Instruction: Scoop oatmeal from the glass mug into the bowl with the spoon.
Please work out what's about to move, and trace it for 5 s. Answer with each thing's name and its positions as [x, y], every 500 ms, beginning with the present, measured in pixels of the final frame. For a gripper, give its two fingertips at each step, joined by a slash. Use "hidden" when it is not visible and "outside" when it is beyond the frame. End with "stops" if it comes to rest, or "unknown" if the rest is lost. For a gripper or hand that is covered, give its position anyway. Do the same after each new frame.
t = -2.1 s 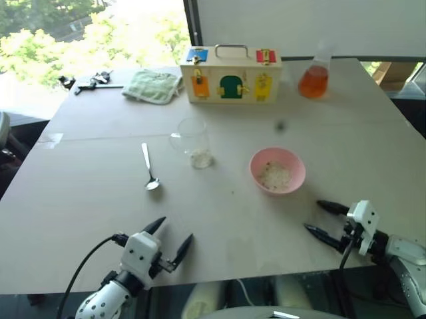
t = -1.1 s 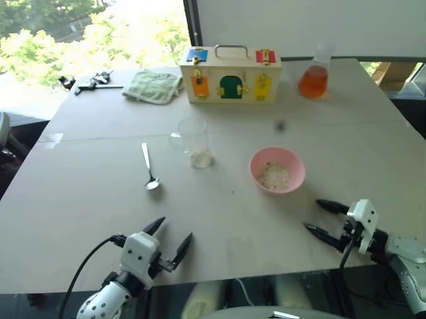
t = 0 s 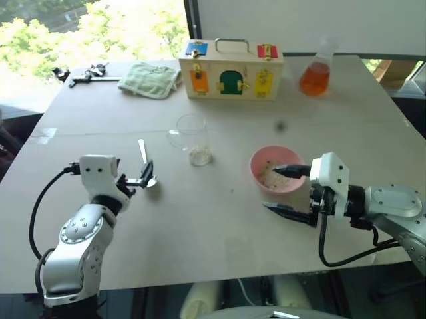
metal spoon: [146, 165] [145, 165] [145, 164] [145, 173] [157, 209] [211, 202] [229, 183] [234, 180] [235, 179] [243, 166] [254, 146]
glass mug: [193, 140] [191, 140] [190, 141] [188, 142] stops
left gripper: [120, 159]/[152, 160] [126, 158]/[149, 158] [135, 161]/[148, 161] [143, 171]/[147, 172] [156, 203]/[160, 204] [210, 199]/[214, 202] [228, 182]/[231, 186] [233, 179]/[236, 182] [232, 177]/[235, 181] [205, 153]/[217, 164] [157, 133]/[184, 148]
right gripper: [262, 203]/[272, 169] [260, 204]/[269, 170] [257, 203]/[267, 169] [255, 202]/[265, 167] [253, 195]/[262, 163] [242, 177]/[250, 155] [238, 145]/[245, 138] [241, 143]/[245, 139] [241, 144]/[245, 141] [253, 133]/[257, 131] [267, 114]/[271, 112]

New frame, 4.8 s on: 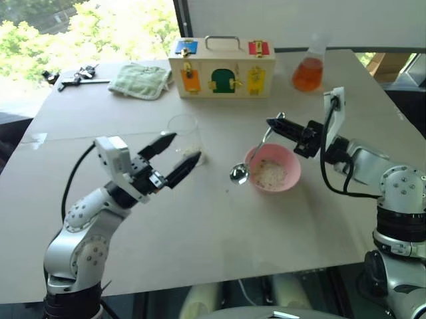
metal spoon: [254, 152] [254, 138] [257, 128] [260, 123] [258, 118] [242, 112] [229, 120] [226, 130] [237, 129] [245, 116] [251, 106]
glass mug: [186, 141] [184, 141] [184, 141] [185, 141] [187, 140] [206, 134] [217, 131] [219, 130] [225, 137] stops
left gripper: [176, 133]/[201, 152] [127, 133]/[158, 143] [122, 129]/[150, 139] [147, 127]/[164, 138] [169, 127]/[172, 132] [190, 117]/[193, 121] [204, 112]/[207, 115] [210, 105]/[212, 110] [213, 112]/[216, 115] [210, 113]/[212, 117] [210, 113]/[212, 118]
right gripper: [266, 120]/[270, 118] [268, 106]/[272, 103] [272, 96]/[276, 93] [275, 91]/[279, 88] [273, 86]/[277, 83] [248, 83]/[253, 79] [227, 95]/[232, 91] [231, 105]/[235, 102] [252, 102]/[256, 100] [260, 89]/[264, 86] [268, 77]/[272, 73]

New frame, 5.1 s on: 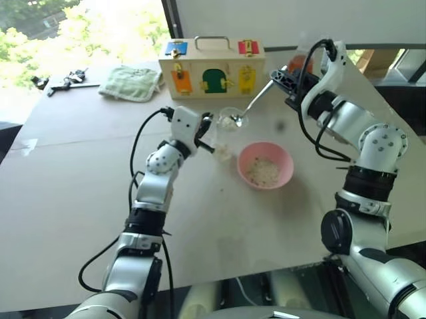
metal spoon: [252, 104] [256, 100] [256, 92] [258, 98] [259, 97] [274, 115] [284, 128] [288, 134] [280, 136] [294, 93] [251, 100]
right gripper: [270, 74]/[274, 71] [278, 69]/[282, 66] [281, 64]/[285, 60] [284, 73]/[288, 70] [288, 74]/[292, 70] [304, 94]/[307, 90] [306, 107]/[309, 102] [298, 108]/[302, 103] [277, 115]/[281, 111] [319, 63]/[324, 60] [266, 68]/[270, 65]

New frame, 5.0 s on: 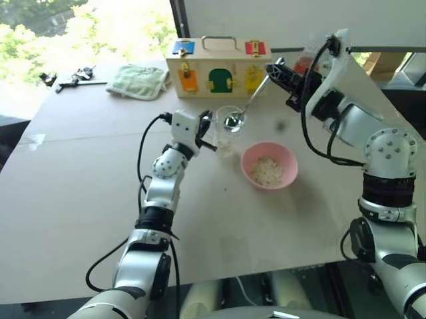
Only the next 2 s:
metal spoon: [251, 100] [229, 136] [198, 142] [207, 142] [205, 144]
glass mug: [226, 132] [223, 136] [191, 146] [196, 146] [198, 146]
left gripper: [209, 110]/[212, 114] [204, 116]/[208, 120] [170, 125]/[182, 129] [158, 132]/[186, 140] [156, 150]/[186, 159]
right gripper: [266, 68]/[270, 65] [257, 63]/[266, 62] [280, 158]/[286, 152] [278, 223]/[283, 205] [278, 214]/[285, 197]

